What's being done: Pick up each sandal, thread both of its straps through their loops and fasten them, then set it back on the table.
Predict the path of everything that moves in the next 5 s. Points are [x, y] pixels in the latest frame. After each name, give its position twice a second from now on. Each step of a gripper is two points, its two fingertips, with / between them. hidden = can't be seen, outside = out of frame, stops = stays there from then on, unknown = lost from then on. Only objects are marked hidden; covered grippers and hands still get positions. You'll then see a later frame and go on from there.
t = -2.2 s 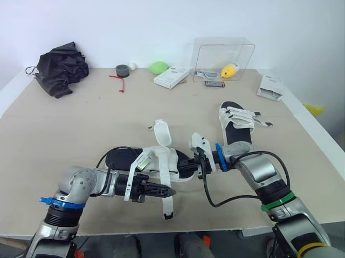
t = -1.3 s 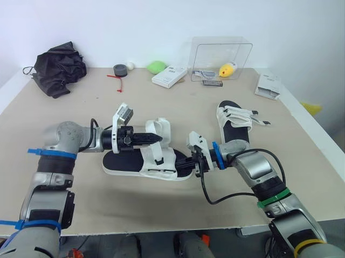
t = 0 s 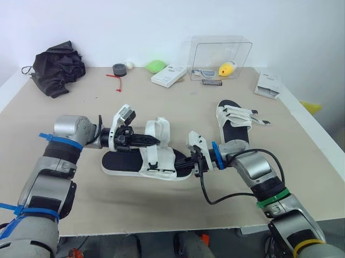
left gripper: [160, 141]/[160, 143] [163, 134]/[163, 135] [161, 144]/[161, 145] [158, 145]/[158, 147] [156, 148]/[156, 150] [154, 156]/[154, 158] [152, 161]/[152, 162] [153, 155]/[152, 157] [152, 150]/[151, 152] [150, 145]/[150, 147] [128, 166]/[128, 168]

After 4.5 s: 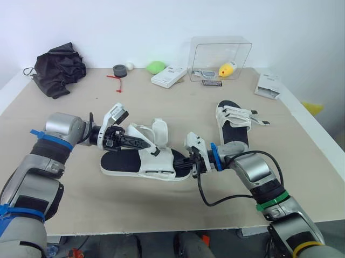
left gripper: [150, 145]/[150, 147] [128, 166]/[128, 168] [127, 174]/[126, 176] [131, 177]/[130, 179] [134, 168]/[134, 170] [143, 145]/[142, 146] [155, 141]/[155, 143] [160, 149]/[160, 151] [159, 158]/[159, 160] [157, 167]/[157, 169] [149, 176]/[148, 179]

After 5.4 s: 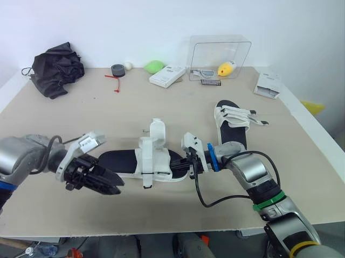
left gripper: [125, 184]/[121, 192] [140, 193]/[138, 204] [149, 188]/[149, 199] [156, 185]/[158, 197] [154, 197]/[154, 199] [155, 187]/[155, 189] [160, 146]/[160, 148] [163, 145]/[163, 147] [161, 140]/[160, 145] [162, 125]/[159, 137] [154, 105]/[151, 121]

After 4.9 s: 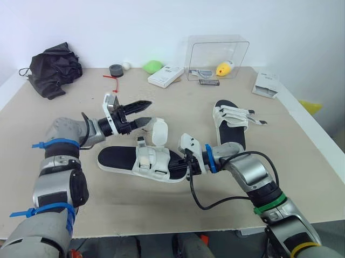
white strapped sandal with black insole: [144, 162] [143, 163] [143, 163] [143, 163] [142, 164] [141, 165] [139, 167] stops
left gripper: [152, 102]/[151, 118] [160, 119]/[151, 133] [163, 114]/[158, 122] [167, 115]/[165, 118] [169, 137]/[168, 139] [169, 155]/[168, 161] [156, 163]/[150, 187] [140, 179]/[135, 200] [140, 206]/[138, 224] [143, 204]/[142, 215] [147, 201]/[146, 207]

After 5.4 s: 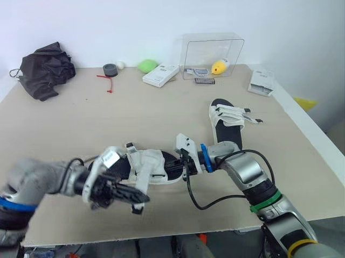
left gripper: [149, 198]/[149, 200] [158, 175]/[157, 177] [165, 159]/[165, 160] [167, 162]/[167, 164] [168, 157]/[168, 158] [166, 162]/[166, 163] [168, 157]/[168, 158] [168, 161]/[168, 162] [167, 170]/[166, 172] [167, 177]/[166, 180] [168, 154]/[168, 156]

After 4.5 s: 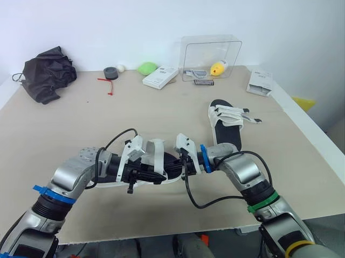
left gripper: [167, 177]/[166, 180] [168, 154]/[168, 156] [166, 155]/[166, 157] [165, 163]/[164, 165] [159, 166]/[159, 169] [142, 163]/[142, 169] [134, 173]/[135, 182] [149, 181]/[153, 193] [156, 189]/[160, 200] [154, 207]/[154, 210] [167, 184]/[167, 187]

